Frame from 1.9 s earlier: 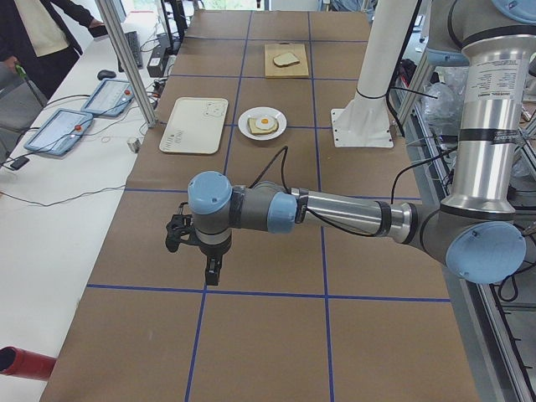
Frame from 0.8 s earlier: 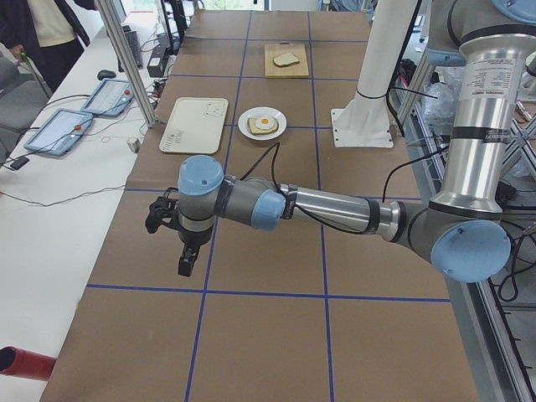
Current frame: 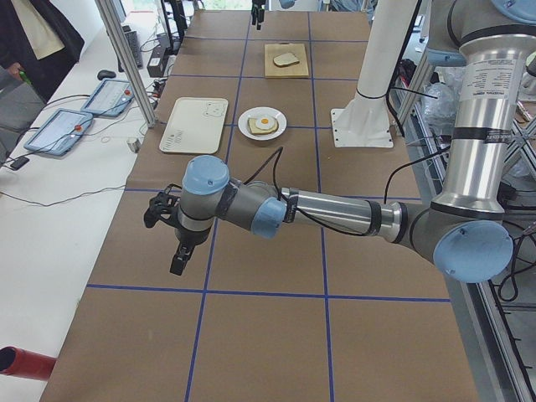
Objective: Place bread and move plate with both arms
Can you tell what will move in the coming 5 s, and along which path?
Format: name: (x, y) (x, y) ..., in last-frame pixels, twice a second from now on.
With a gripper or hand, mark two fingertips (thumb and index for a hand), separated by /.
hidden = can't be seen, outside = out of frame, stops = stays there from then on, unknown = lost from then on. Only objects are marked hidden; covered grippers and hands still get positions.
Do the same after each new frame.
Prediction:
human hand on the left: (22, 71)/(19, 79) (22, 76)/(19, 84) (23, 81)/(19, 89) stops
robot's left gripper: (178, 272)/(192, 244) (184, 278)/(198, 250) (189, 282)/(203, 254) (191, 284)/(205, 256) stops
robot's right gripper: (259, 34)/(255, 30) (275, 48)/(269, 44) (285, 51)/(280, 49) (285, 58)/(280, 56) (283, 60)/(280, 59) (283, 59)/(281, 58) stops

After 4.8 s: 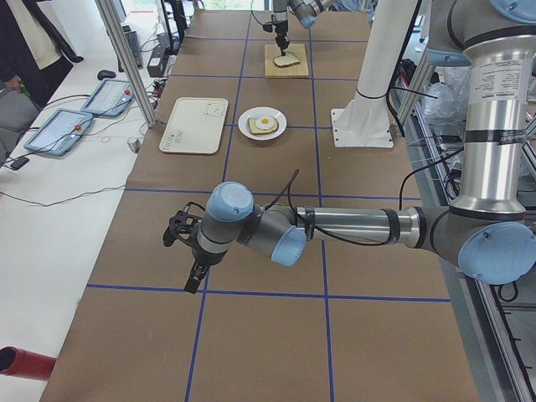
plain bread slice: (286, 60) (288, 60) (288, 58) (285, 51) (278, 46) (257, 49) (259, 78) (261, 104) (261, 114) (262, 117) (263, 119)
robot's left gripper: (191, 288)/(205, 260) (190, 288)/(204, 259) (190, 288)/(204, 260) (190, 289)/(204, 261) (191, 289)/(204, 261) (192, 293)/(205, 264) (193, 302)/(206, 272) stops
robot's right gripper: (285, 60)/(284, 59) (286, 59)/(286, 59) (288, 56)/(287, 56) (288, 45)/(287, 45) (279, 41)/(279, 42) (258, 44)/(258, 44) (256, 73)/(256, 73) (264, 99)/(264, 99) (264, 107)/(264, 107) (271, 116)/(271, 116) (269, 114)/(269, 114)

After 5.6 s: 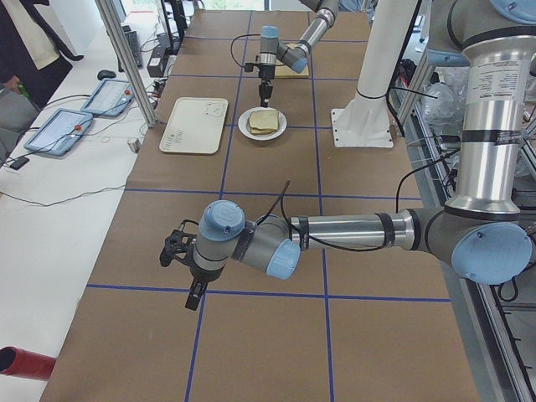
robot's left gripper: (192, 304)/(204, 274) (187, 292)/(201, 263) (187, 221)/(196, 195) (215, 174)/(217, 150) (250, 147)/(249, 126) (265, 142)/(264, 124) (270, 142)/(269, 130) (270, 141)/(269, 130) (269, 141)/(269, 131) (267, 140)/(266, 132) (267, 137)/(267, 135)
robot's right gripper: (266, 112)/(264, 112) (248, 91)/(246, 86) (232, 57)/(229, 48) (238, 28)/(235, 20) (249, 16)/(247, 8) (251, 15)/(249, 7) (252, 15)/(249, 7) (256, 15)/(254, 8) (260, 13)/(259, 6) stops

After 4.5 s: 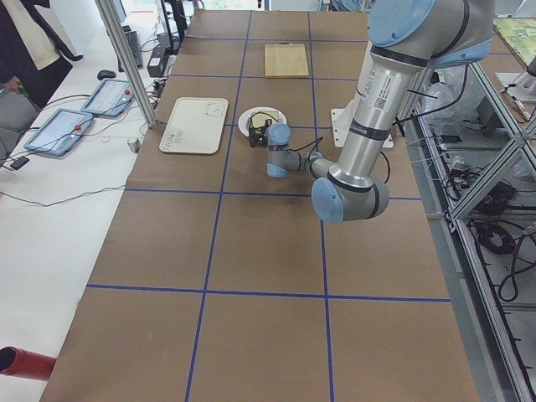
plain bread slice: (264, 121) (264, 118) (265, 116) (265, 112) (254, 103) (230, 107) (205, 113) (192, 116) (194, 117) stops
round white plate: (262, 123) (262, 121) (263, 119) (264, 116) (253, 107) (229, 112) (204, 117) (190, 121) stops
bread slice with fried egg: (263, 125) (264, 123) (264, 120) (265, 116) (254, 107) (230, 111) (205, 117) (192, 120) (193, 122) stops
human hand on the right: outside outside outside outside outside outside outside outside outside (50, 38)/(53, 44) (61, 48)/(64, 54)
robot's left gripper: (267, 140)/(266, 132) (267, 136)/(267, 135) (268, 134)/(268, 133) (269, 128)/(269, 127) (261, 120)/(261, 119) (232, 112)/(232, 111) (210, 118)/(210, 117) (208, 127)/(207, 126) (219, 128)/(213, 116) (233, 127)/(229, 107) (219, 140)/(224, 121)

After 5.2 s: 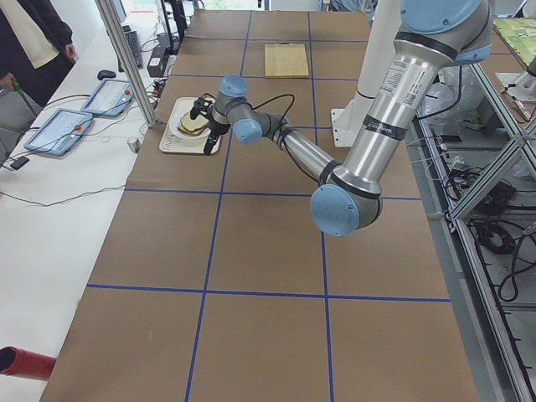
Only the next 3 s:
human hand on the left: (15, 80)/(13, 90) (17, 77)/(15, 86) (19, 74)/(16, 82) stops
robot's left gripper: (207, 152)/(216, 136) (169, 202)/(186, 186) (172, 284)/(190, 258) (206, 313)/(219, 282) (209, 305)/(217, 274) (209, 300)/(217, 269) (210, 300)/(218, 269)

